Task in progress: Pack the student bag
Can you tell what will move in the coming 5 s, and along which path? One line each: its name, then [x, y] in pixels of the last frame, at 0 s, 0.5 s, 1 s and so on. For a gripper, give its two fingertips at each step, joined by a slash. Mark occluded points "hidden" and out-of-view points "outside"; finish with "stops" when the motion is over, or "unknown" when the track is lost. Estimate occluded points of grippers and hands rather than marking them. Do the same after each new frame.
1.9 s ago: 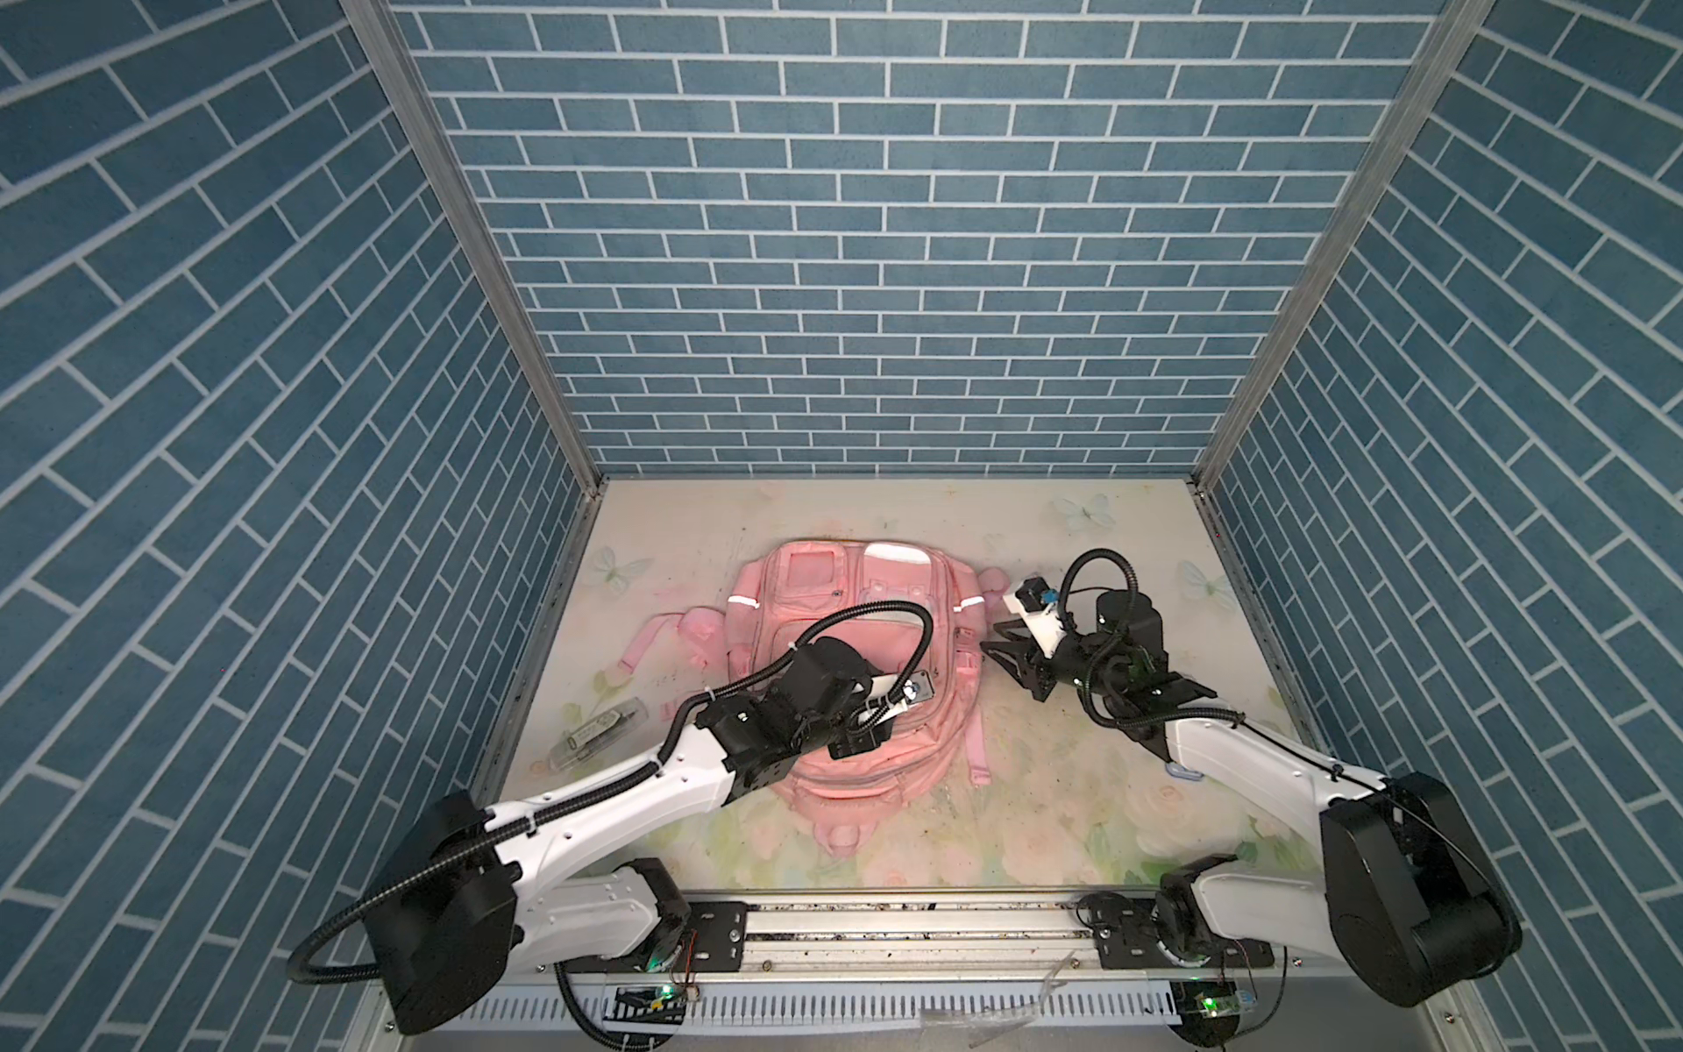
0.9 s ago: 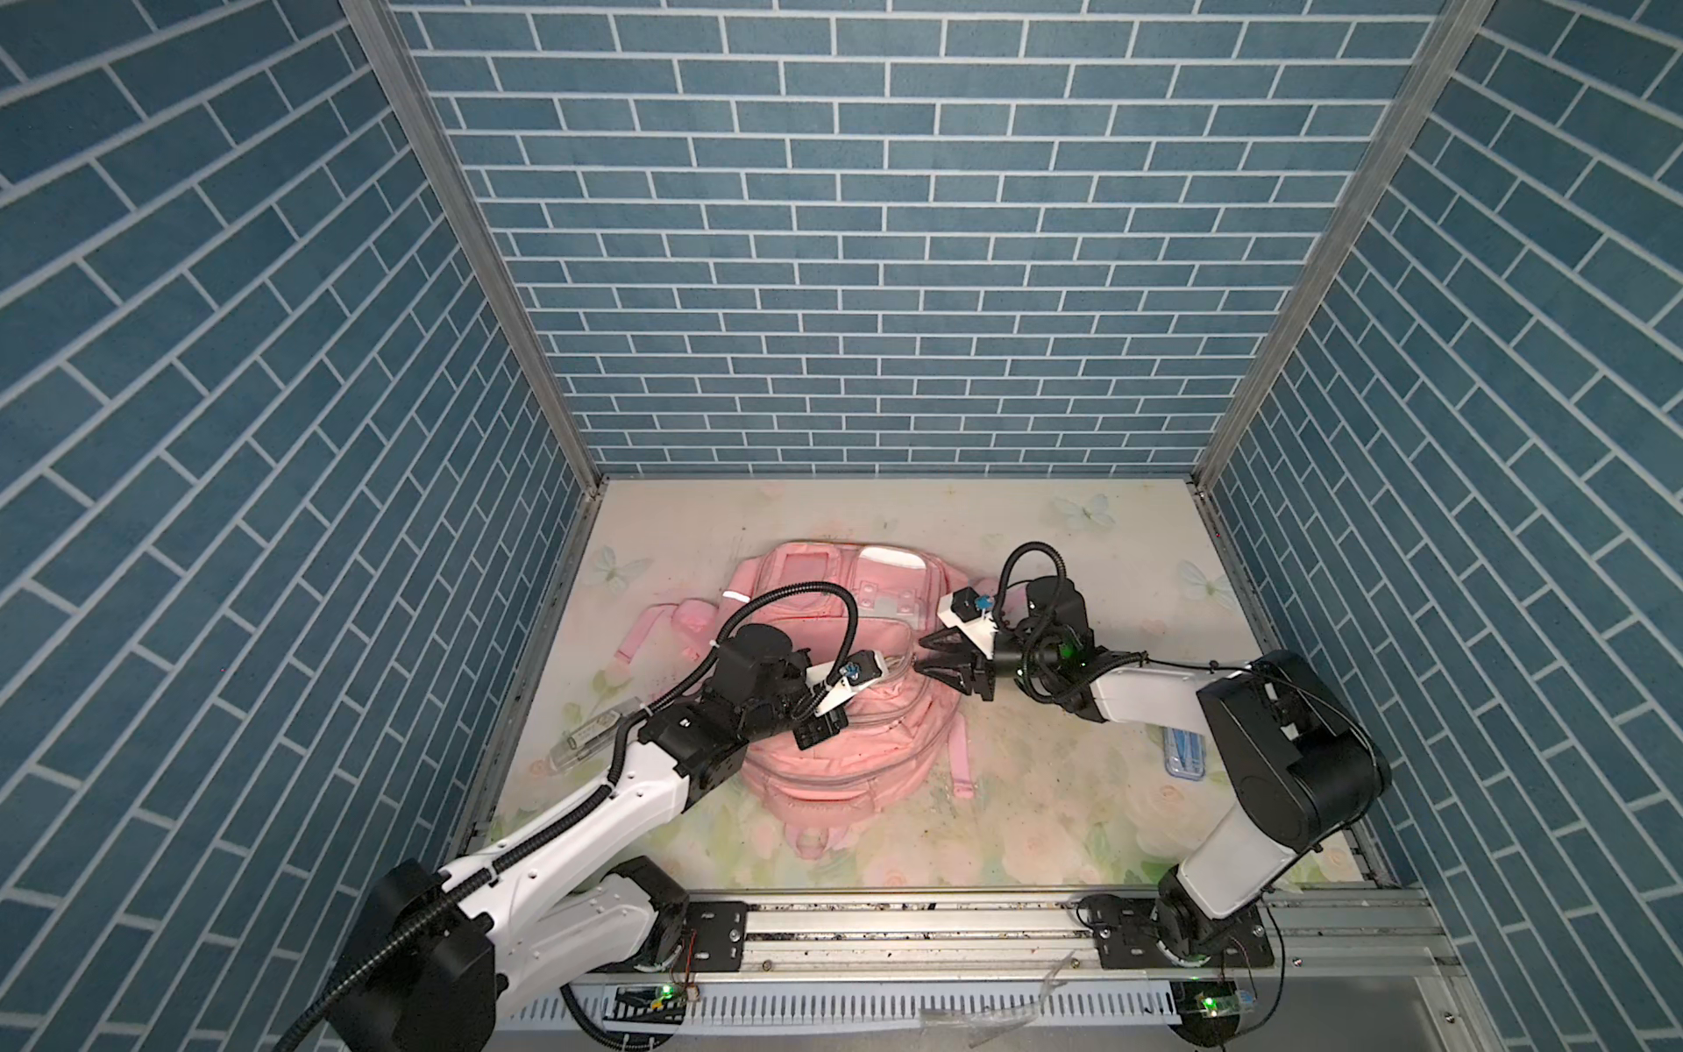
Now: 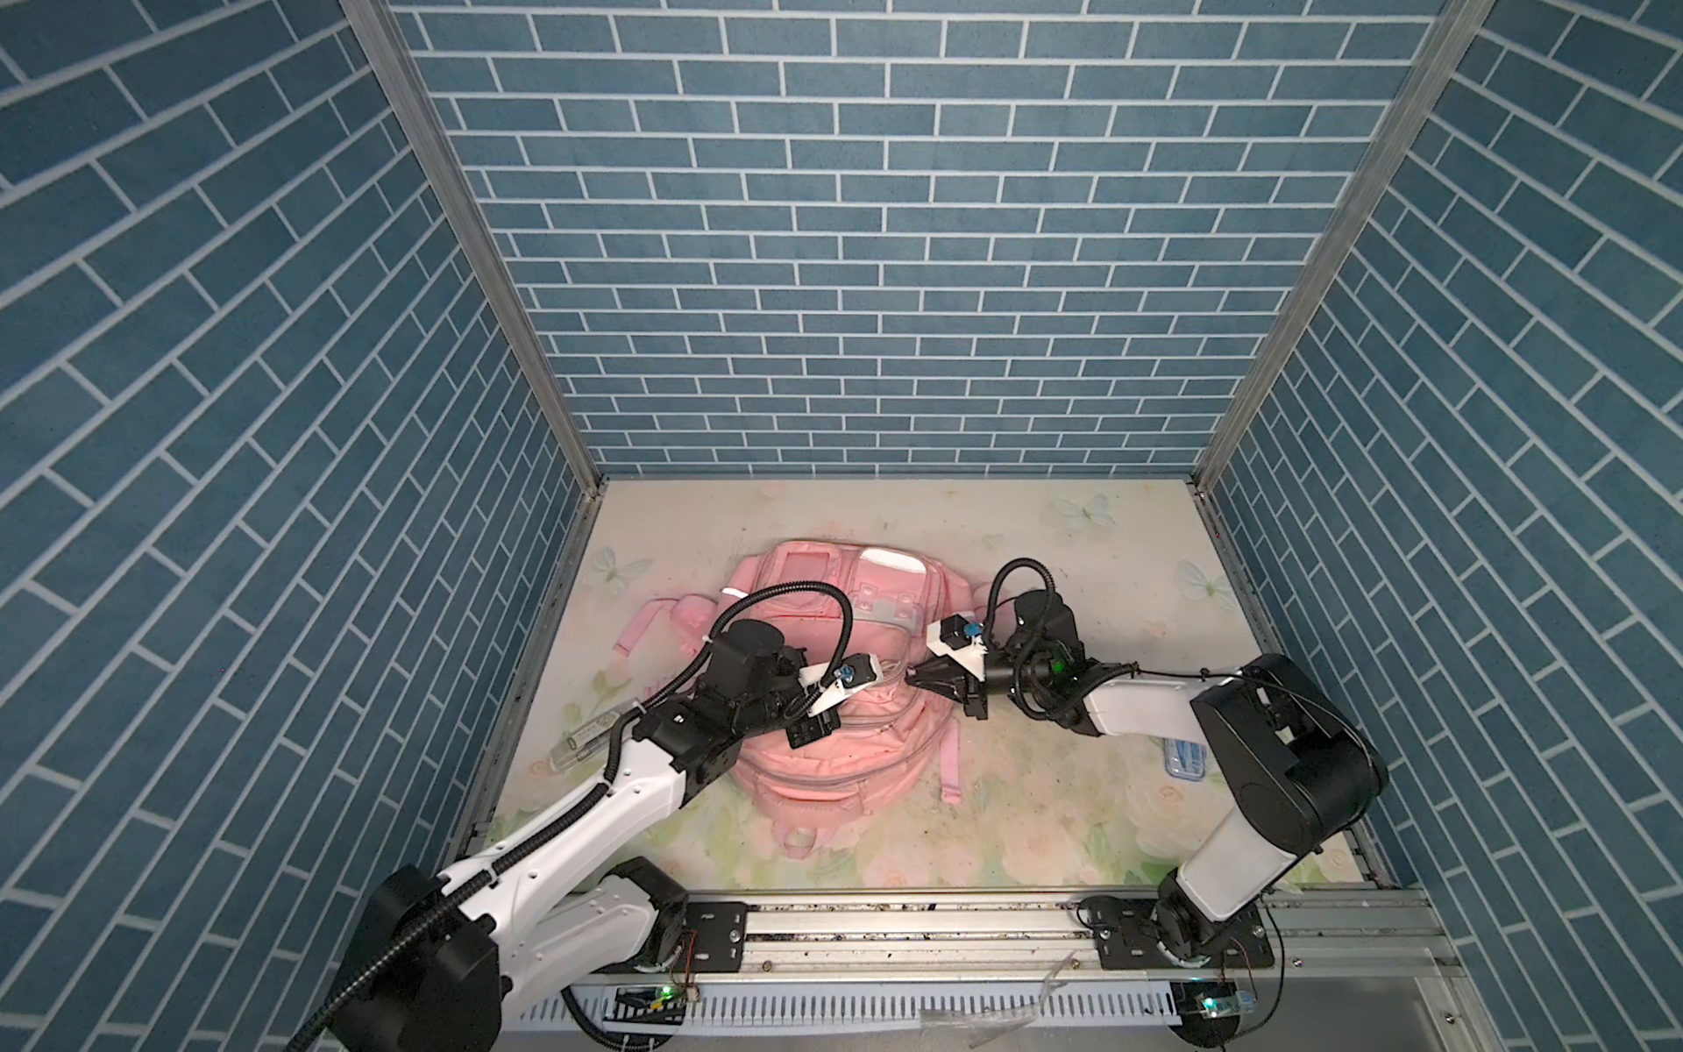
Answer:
pink backpack: [839, 673] [852, 679] [873, 679] [873, 679] [873, 679] [875, 675] [880, 660] stops
robot's left gripper: [858, 683]/[859, 686] [893, 679]/[894, 682] [930, 599]/[960, 617] [943, 595]/[983, 606] [936, 623]/[974, 635] [959, 636]/[961, 636] [957, 596]/[959, 596] [948, 563]/[949, 562] [930, 508]/[958, 501] [959, 598]/[991, 618] [961, 643]/[991, 669]
robot's right gripper: [906, 681]/[907, 676] [934, 659]/[935, 657] [970, 678]/[972, 676] [969, 690]/[971, 688] [971, 689]/[973, 686] [972, 692]/[974, 689] [943, 687]/[944, 684] [936, 678]/[937, 675] [953, 695]/[954, 692] [962, 705]/[963, 702] [964, 706]/[965, 703]

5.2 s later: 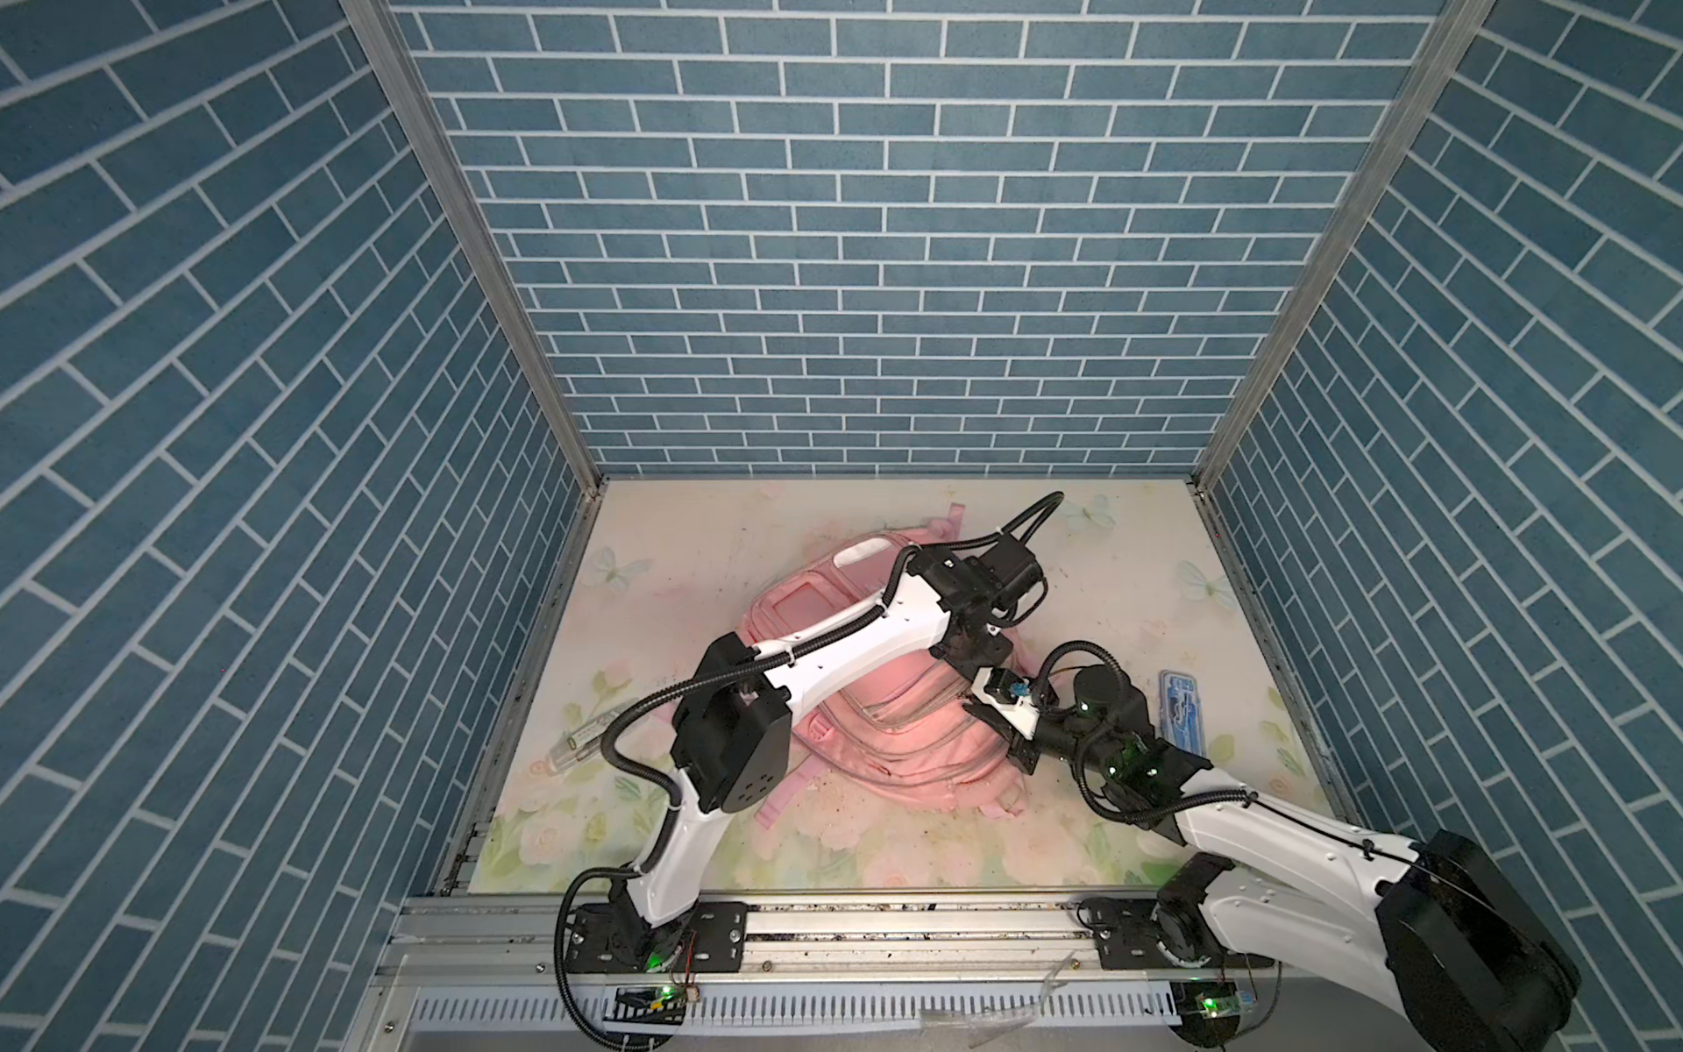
pink backpack: [886, 663] [897, 663] [899, 645] [899, 633] [899, 625] stops
robot's left gripper: [957, 648]/[983, 670] [987, 620]/[990, 621] [978, 561]/[980, 561] [976, 540]/[978, 539] [949, 530]/[952, 529] [935, 525]/[965, 524] [899, 534]/[947, 544] [897, 552]/[945, 564] stops
robot's right gripper: [965, 706]/[967, 703] [972, 684]/[974, 681] [955, 688]/[956, 685] [933, 667]/[935, 665] [961, 642]/[987, 616] [1124, 615]/[1171, 631] [1141, 693]/[1193, 722] [1149, 701]/[1195, 730] [1115, 691]/[1163, 718] [1144, 729]/[1197, 764] [1130, 741]/[1178, 772]

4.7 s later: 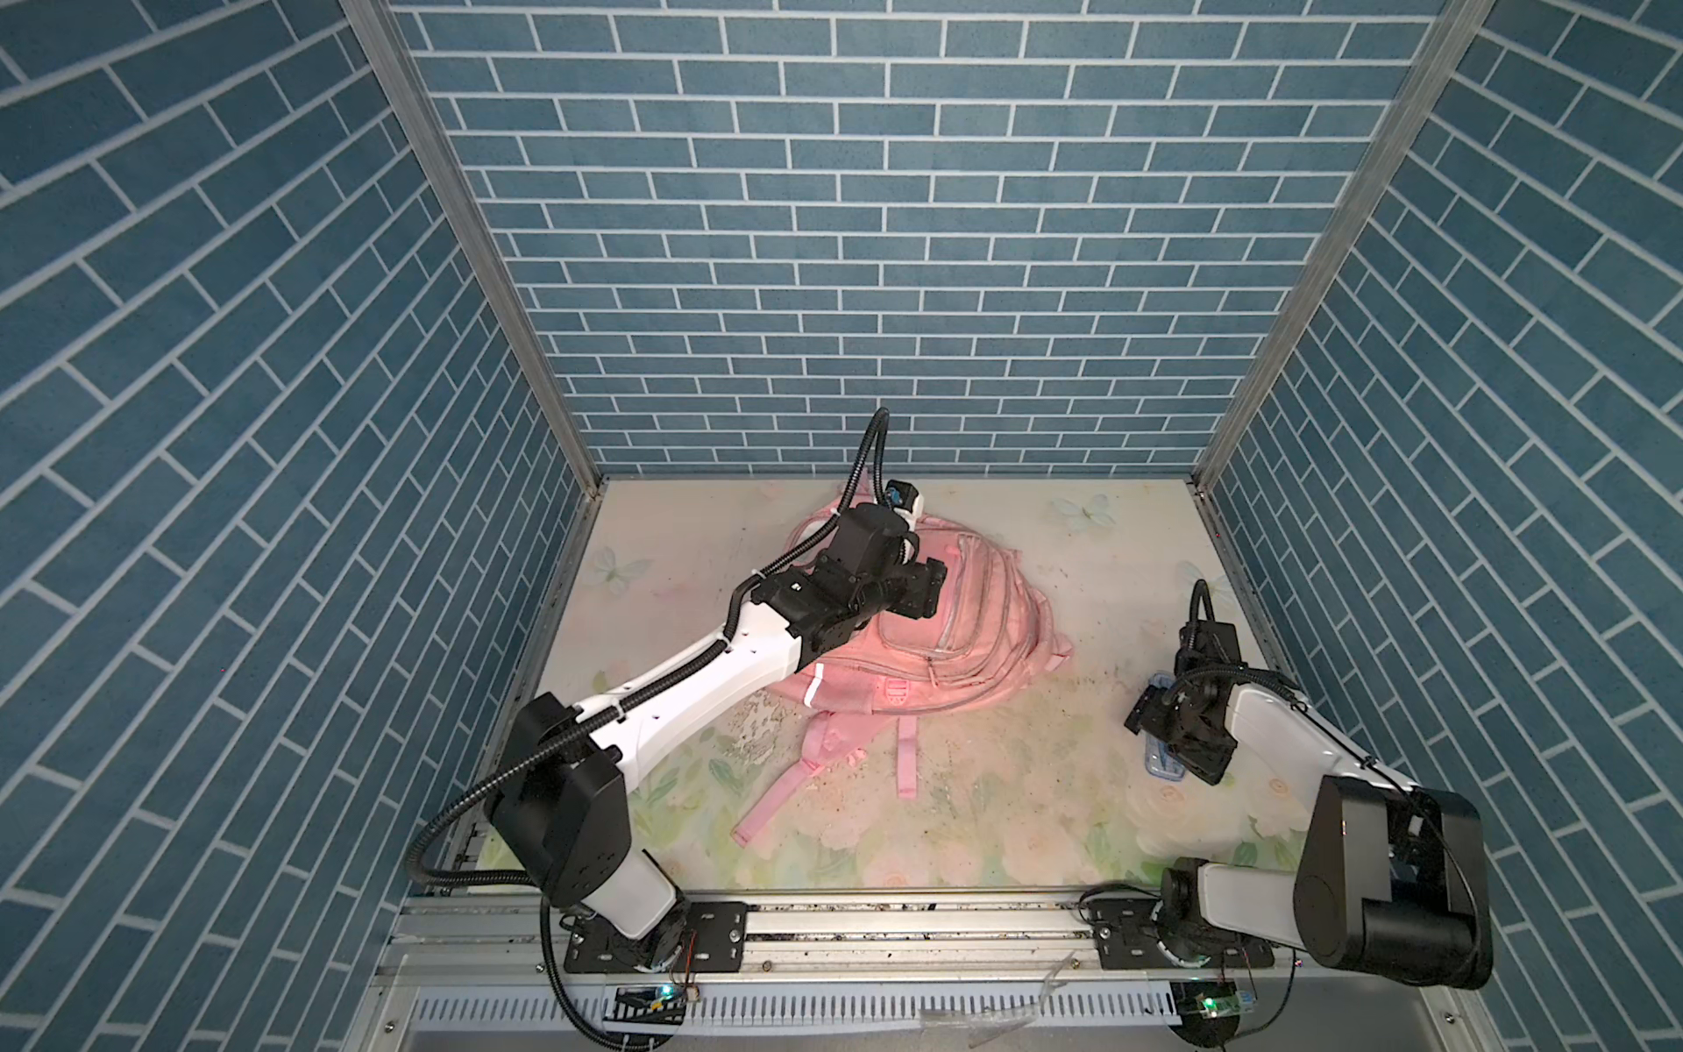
blue pencil case: [1162, 723] [1157, 723] [1149, 700] [1138, 638] [1109, 620] [1033, 592] [963, 565] [941, 573] [934, 581] hidden hidden
robot's left gripper: [897, 559]/[945, 572] [898, 564]/[945, 577] [918, 584]/[964, 601] [952, 616]/[993, 637] [956, 608]/[959, 609] [919, 607]/[923, 607] [919, 600]/[922, 600] [913, 594]/[916, 594] [917, 601]/[920, 601] [921, 605]/[924, 605] [846, 578]/[891, 575]
robot's right gripper: [1137, 731]/[1188, 766] [1131, 741]/[1171, 766] [1129, 729]/[1162, 749] [1113, 664]/[1144, 681] [1094, 652]/[1123, 668] [989, 619]/[1014, 631] [933, 601]/[954, 618] [915, 609]/[945, 629] [988, 568]/[1002, 574] [964, 568]/[973, 570] [997, 569]/[1027, 575]

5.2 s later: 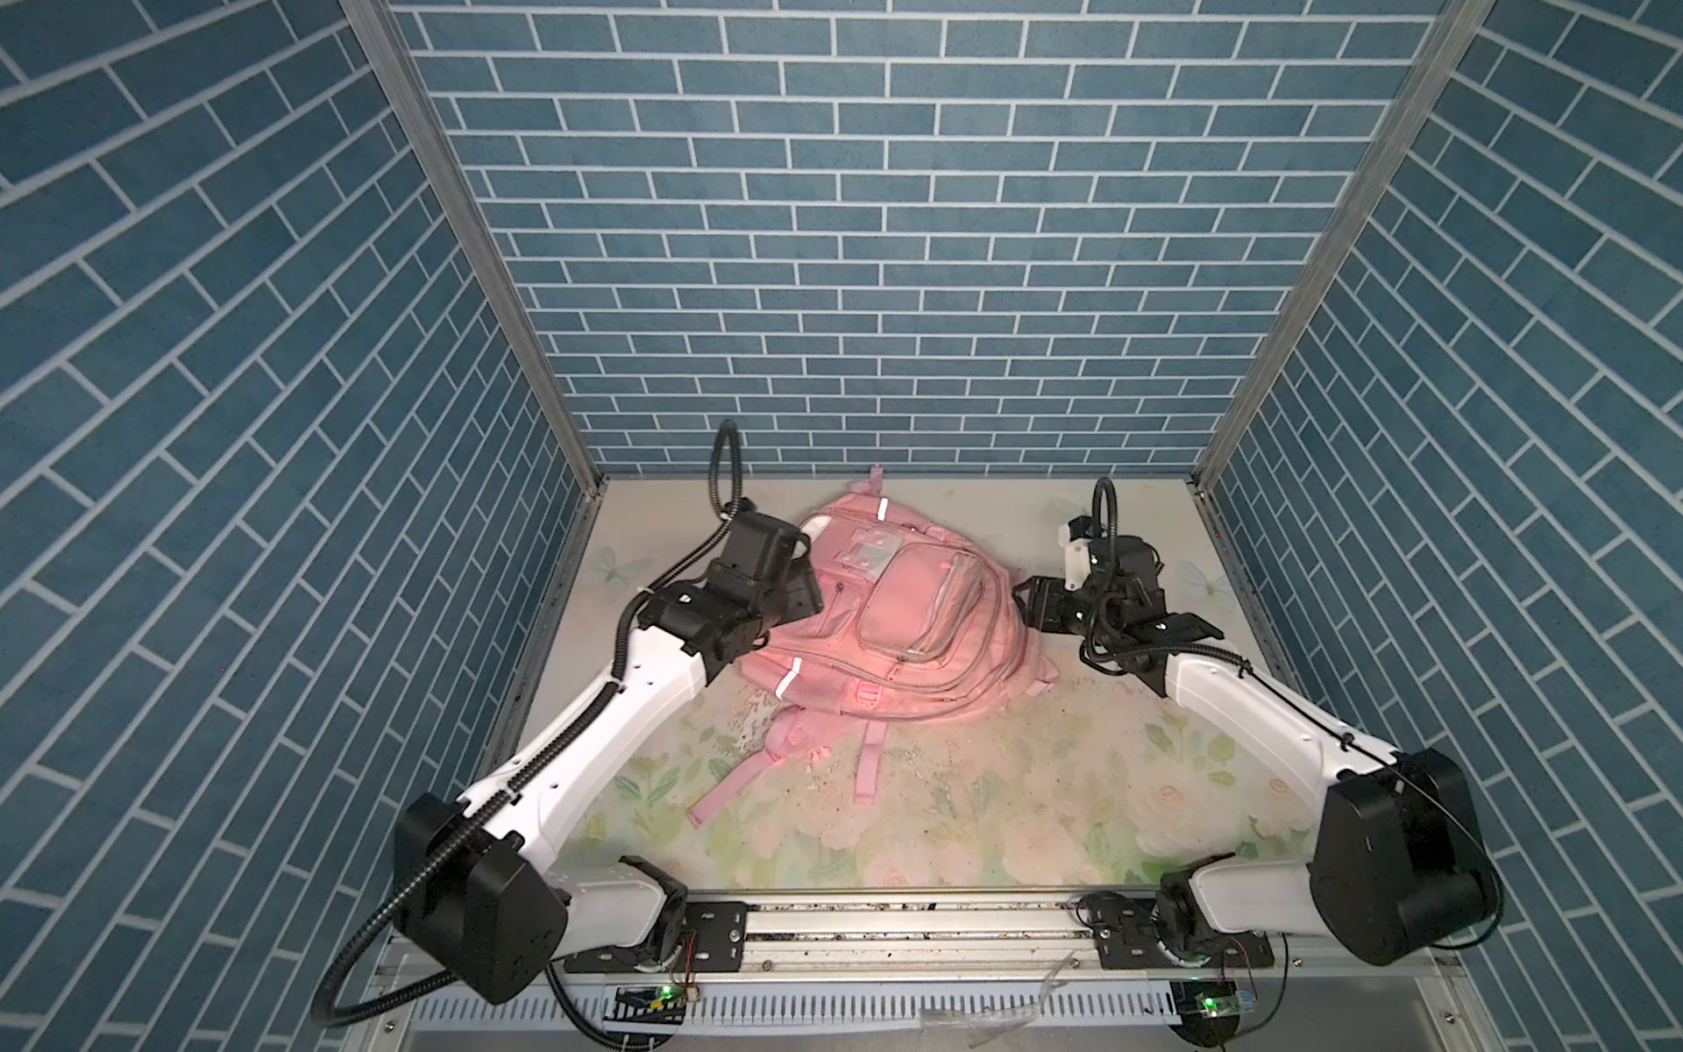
robot's left gripper: [761, 595]/[809, 581] [625, 719]/[657, 674] [596, 753]/[610, 702] [588, 765]/[596, 716] [589, 746]/[602, 708] [624, 724]/[636, 690] [626, 703]/[645, 659] [601, 732]/[620, 679] [587, 717]/[604, 665] [579, 738]/[604, 686] [581, 741]/[613, 693]
robot's right gripper: [1017, 591]/[1053, 594] [1024, 597]/[1067, 590] [1001, 615]/[1041, 601] [991, 595]/[1029, 579] [966, 588]/[997, 569] [926, 591]/[951, 573] [830, 608]/[853, 588] [834, 612]/[859, 592] [854, 603]/[879, 587] [862, 606]/[887, 591] [871, 614]/[895, 600]

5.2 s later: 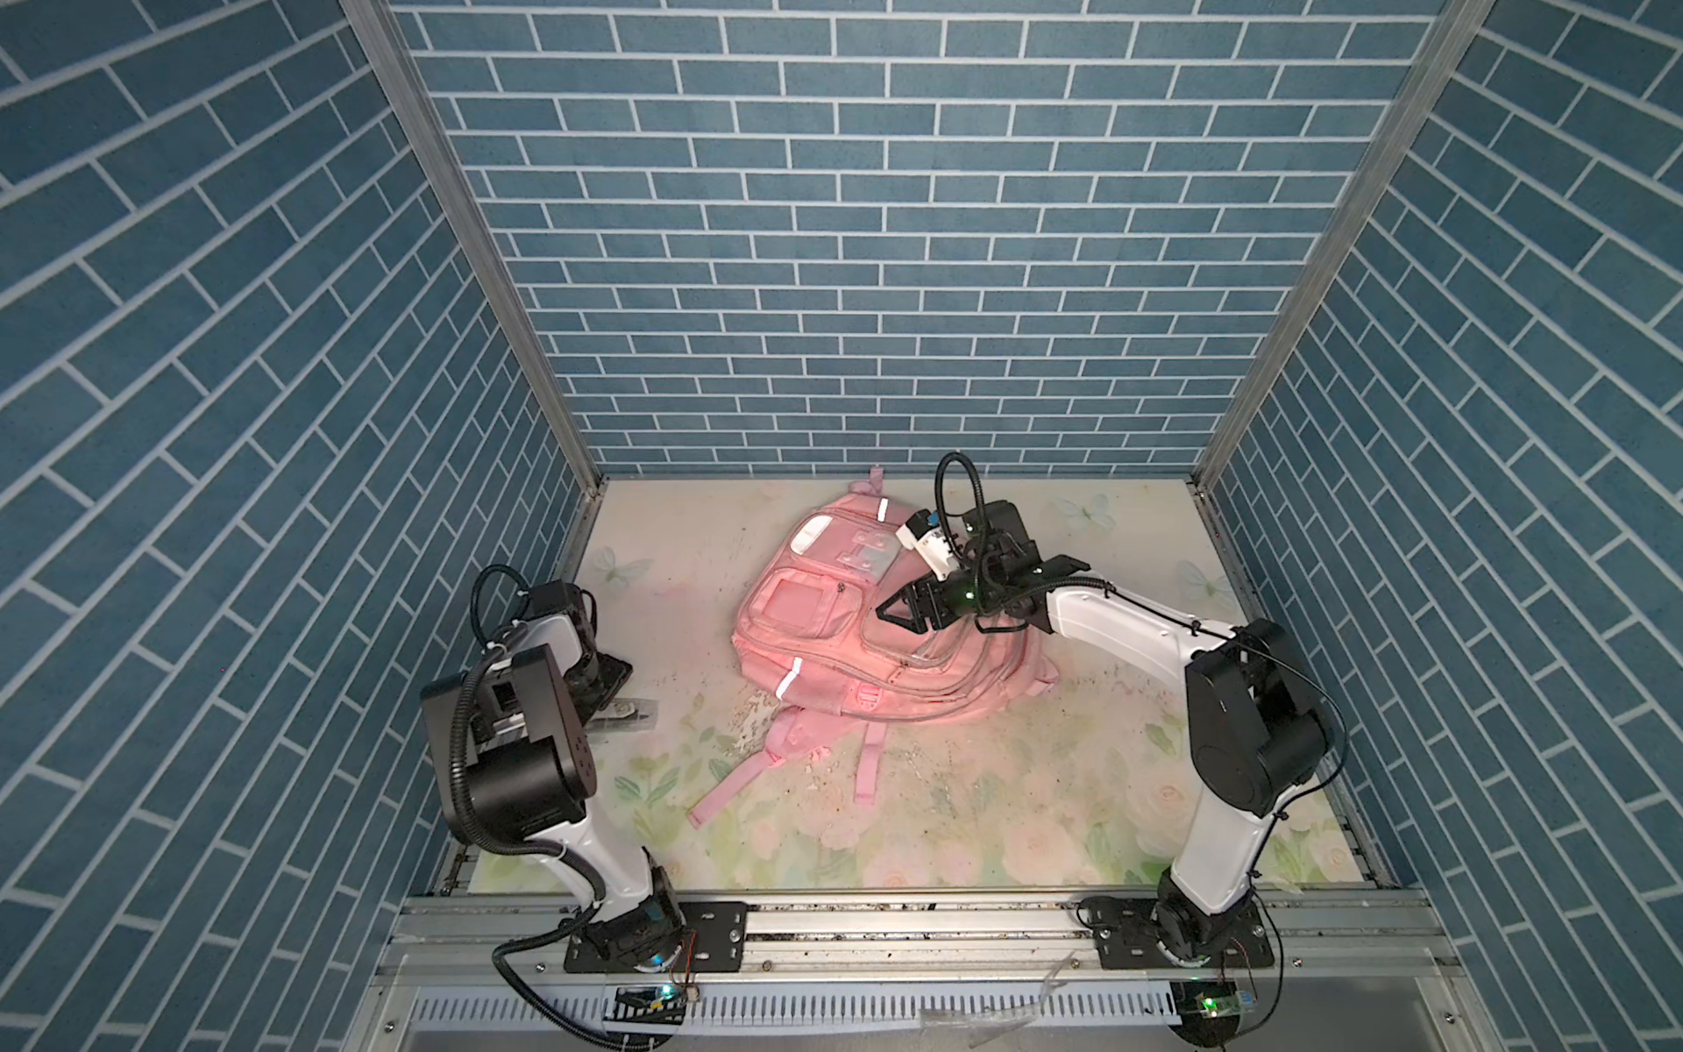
small grey translucent case: [613, 713] [618, 710] [630, 712] [657, 631] [773, 594] [813, 587] [821, 591] [958, 574] [1062, 578] [1070, 595] [1036, 600]
robot's left gripper: [578, 741]/[612, 694] [586, 728]/[611, 693] [606, 729]/[623, 701] [636, 623]/[655, 595] [747, 578]/[767, 555] [792, 575]/[812, 554] [771, 566]/[817, 536] [832, 563]/[891, 567] [932, 610]/[976, 638] [949, 618]/[957, 623] [946, 599]/[949, 600]
robot's right gripper: [879, 611]/[903, 598] [885, 607]/[908, 596] [888, 607]/[909, 595] [869, 604]/[888, 593] [821, 608]/[837, 598] [816, 602]/[826, 598] [822, 608]/[827, 606] [980, 579]/[986, 581] [1067, 602]/[1073, 606] [1069, 618]/[1075, 622] [1027, 619]/[1032, 624]

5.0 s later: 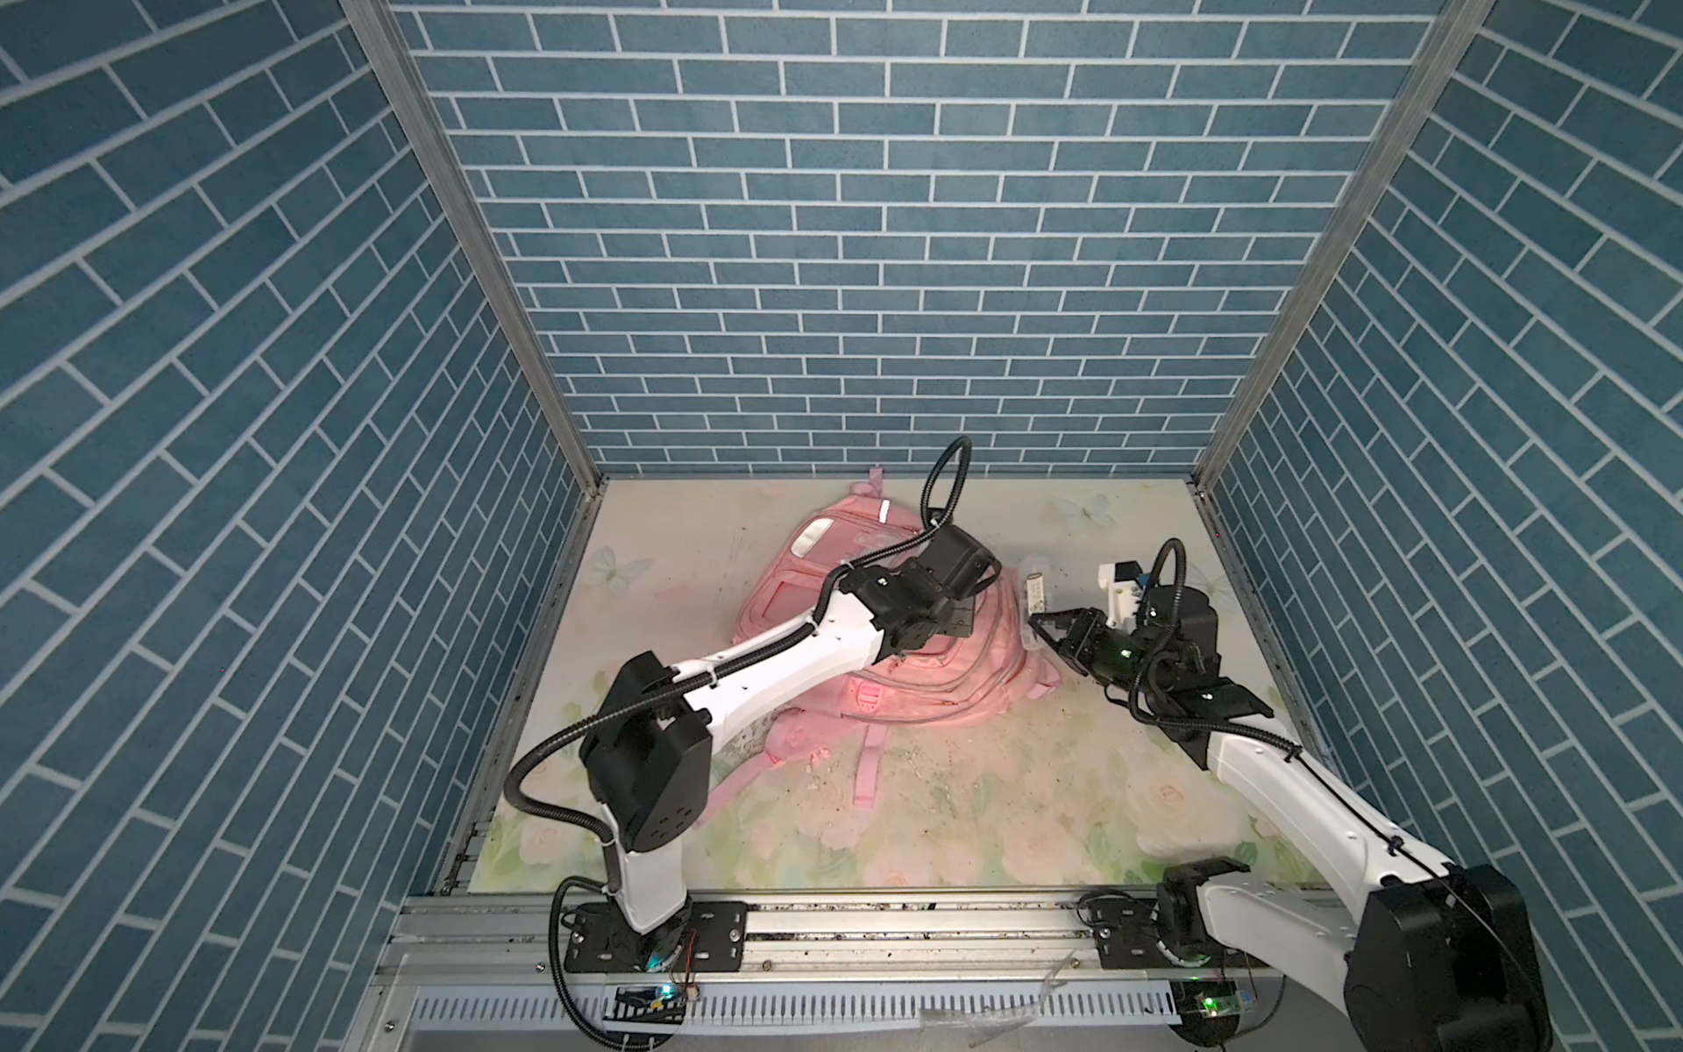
robot's left gripper: [946, 599]/[949, 600] [978, 598]/[981, 598] [971, 599]/[973, 599] [964, 596]/[985, 597] [918, 600]/[947, 639] [909, 629]/[920, 673] [913, 639]/[925, 681] [944, 666]/[959, 705] [912, 614]/[941, 646] [854, 580]/[896, 585] [854, 617]/[892, 606]
robot's right gripper: [1032, 619]/[1037, 624] [980, 617]/[983, 624] [950, 613]/[965, 638] [1003, 609]/[1019, 626] [1025, 628]/[1044, 637] [1002, 634]/[1014, 638] [999, 652]/[1008, 655] [1006, 632]/[1009, 633] [1017, 604]/[1038, 610] [950, 676]/[975, 681] [948, 683]/[969, 688]

